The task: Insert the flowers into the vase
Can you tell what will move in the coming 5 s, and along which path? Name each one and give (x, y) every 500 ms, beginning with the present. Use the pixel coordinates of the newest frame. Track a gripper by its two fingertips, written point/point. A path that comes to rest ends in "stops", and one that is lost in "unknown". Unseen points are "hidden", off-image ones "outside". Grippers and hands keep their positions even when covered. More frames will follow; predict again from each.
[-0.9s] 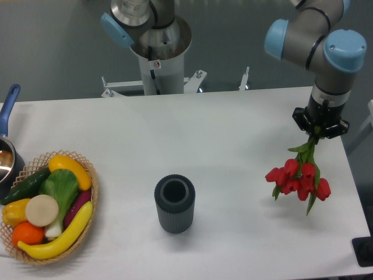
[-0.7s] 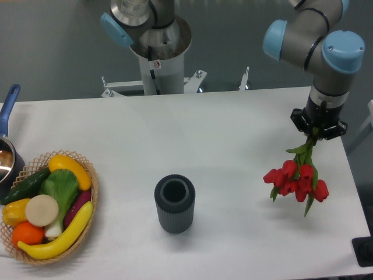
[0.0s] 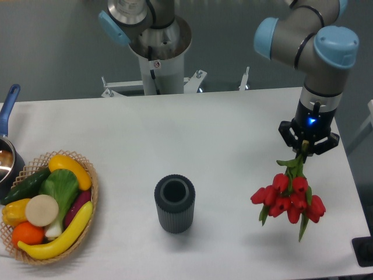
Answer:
red tulip bouquet: (290, 194) (276, 203) (223, 208) (186, 192) (168, 180) (157, 176) (152, 181) (152, 188) (152, 194) (152, 200) (155, 206)
gripper: (301, 158)/(299, 158) (284, 172)/(281, 172) (230, 188)/(227, 186) (202, 190)/(200, 188) (175, 186)/(172, 183) (164, 183)/(161, 180) (161, 186)/(159, 184) (163, 192)/(161, 190) (165, 197)/(162, 194) (167, 200)/(162, 195) (173, 200)/(164, 190)

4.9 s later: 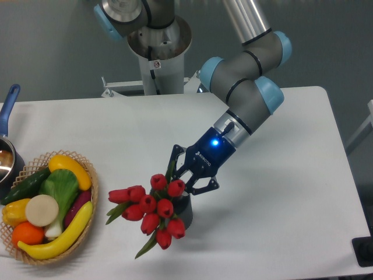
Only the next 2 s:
red tulip bouquet: (152, 208) (165, 198) stops
gripper: (171, 200)/(163, 192) (183, 198)/(171, 185) (211, 192)/(182, 167) (266, 168)/(231, 150) (306, 156)/(269, 144)

